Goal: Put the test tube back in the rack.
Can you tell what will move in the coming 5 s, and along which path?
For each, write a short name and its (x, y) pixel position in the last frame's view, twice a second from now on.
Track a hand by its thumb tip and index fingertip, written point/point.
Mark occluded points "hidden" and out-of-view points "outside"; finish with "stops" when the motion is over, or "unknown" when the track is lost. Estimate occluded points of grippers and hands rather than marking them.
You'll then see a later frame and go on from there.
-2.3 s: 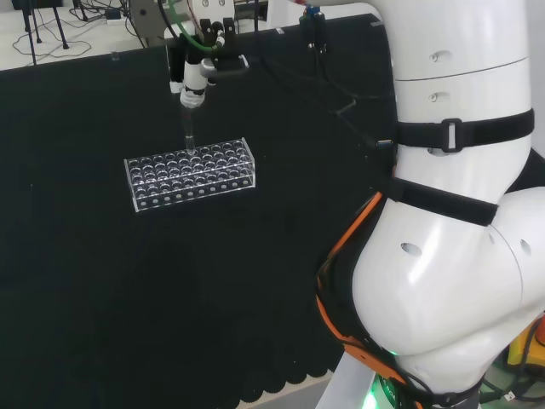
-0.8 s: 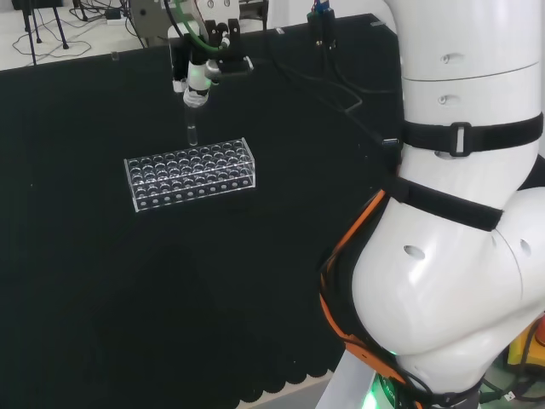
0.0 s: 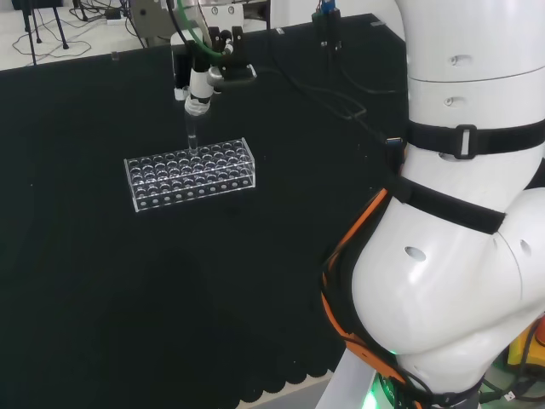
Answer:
clear glass test tube: (192, 126) (192, 128) (194, 133) (194, 134) (192, 134) (191, 136) (191, 140) (192, 145) (195, 153) (195, 158) (192, 161)
black and white robot hand: (196, 112)/(189, 102) (197, 113)/(190, 104) (198, 117)/(191, 108) (197, 119)/(191, 110) (196, 119)/(189, 110) (194, 122)/(187, 112) (193, 125)/(187, 116) (195, 131)/(188, 122) (199, 139)/(192, 130) (199, 145)/(192, 136) (193, 151)/(187, 139)

